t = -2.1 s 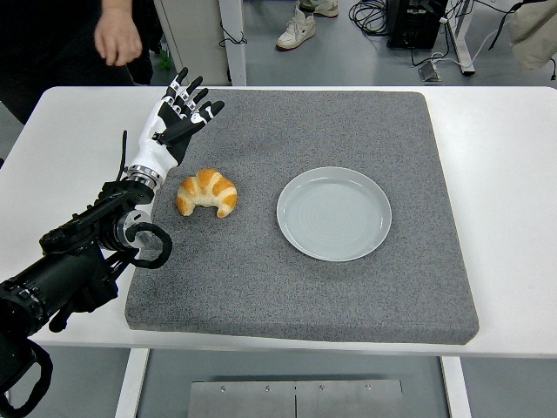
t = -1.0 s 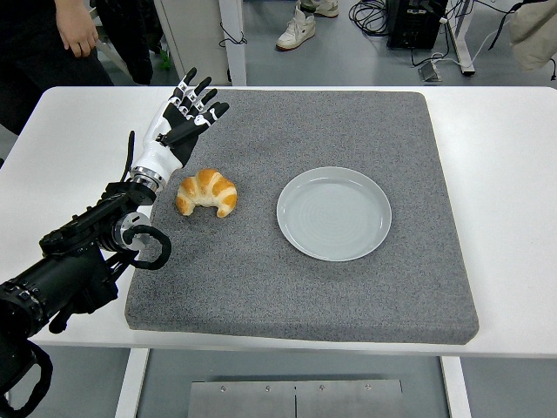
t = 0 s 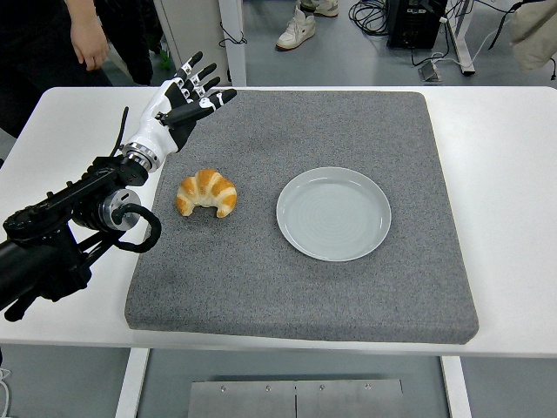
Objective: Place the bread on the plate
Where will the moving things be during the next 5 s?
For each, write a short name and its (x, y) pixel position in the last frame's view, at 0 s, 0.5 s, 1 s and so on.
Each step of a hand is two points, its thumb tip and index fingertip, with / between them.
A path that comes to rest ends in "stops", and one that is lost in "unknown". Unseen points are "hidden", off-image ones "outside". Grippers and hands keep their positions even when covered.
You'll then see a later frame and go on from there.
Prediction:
croissant: (206, 192) (206, 192) (206, 192) (206, 192) (206, 192) (206, 192) (207, 192) (207, 191) (207, 185) (207, 174) (200, 128)
right hand (black and white robot hand): (235, 92)/(201, 54) (249, 115)/(226, 51) (233, 172)/(237, 97) (214, 194)/(229, 118) (200, 219)/(219, 146) (207, 219)/(221, 146) (214, 217)/(228, 145) (218, 211)/(232, 145) (217, 205)/(232, 159) (217, 191)/(229, 160) (212, 146)/(224, 114)
hand (human hand) on the left: (81, 62)/(90, 71) (78, 63)/(86, 71) (90, 57)/(98, 65) (77, 58)/(86, 67) (82, 55)/(90, 63) (68, 58)/(76, 67) outside (89, 30)/(99, 39) (65, 34)/(72, 44) (66, 33)/(73, 40) (55, 41)/(61, 47)

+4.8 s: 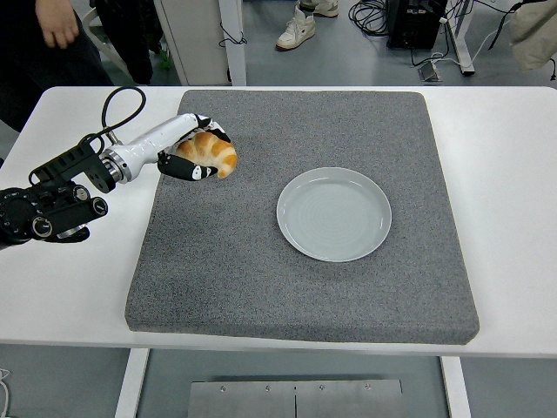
croissant: (206, 153) (191, 87) (214, 39) (313, 55) (346, 115) (352, 174) (344, 206) (334, 216) stops
right hand (black and white robot hand): (217, 171)/(229, 140) (204, 106)/(217, 73) (227, 59)/(241, 22) (322, 76)/(343, 40) (353, 135)/(377, 102) (358, 192)/(383, 164) (350, 223)/(374, 197) (341, 233)/(364, 206) (338, 233)/(360, 206) (337, 233)/(359, 206) (337, 232)/(362, 198)
hand (human hand) on the left: (49, 42)/(52, 47) (65, 40)/(74, 46) (68, 26)/(78, 33) outside outside outside outside outside outside outside outside

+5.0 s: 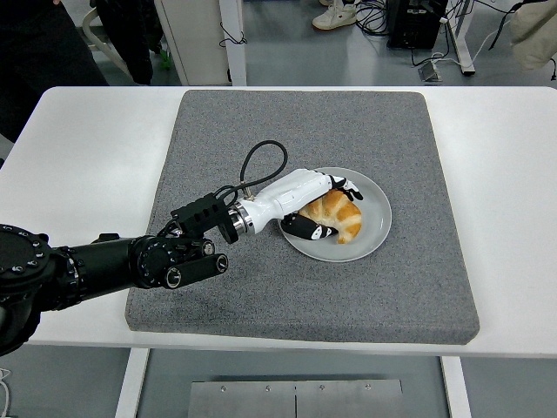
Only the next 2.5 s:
right hand (black and white robot hand): (337, 232)/(362, 198) (335, 230)/(364, 158) (339, 222)/(360, 143) (336, 169)/(335, 87) (282, 106)/(248, 41) (231, 93)/(190, 55)

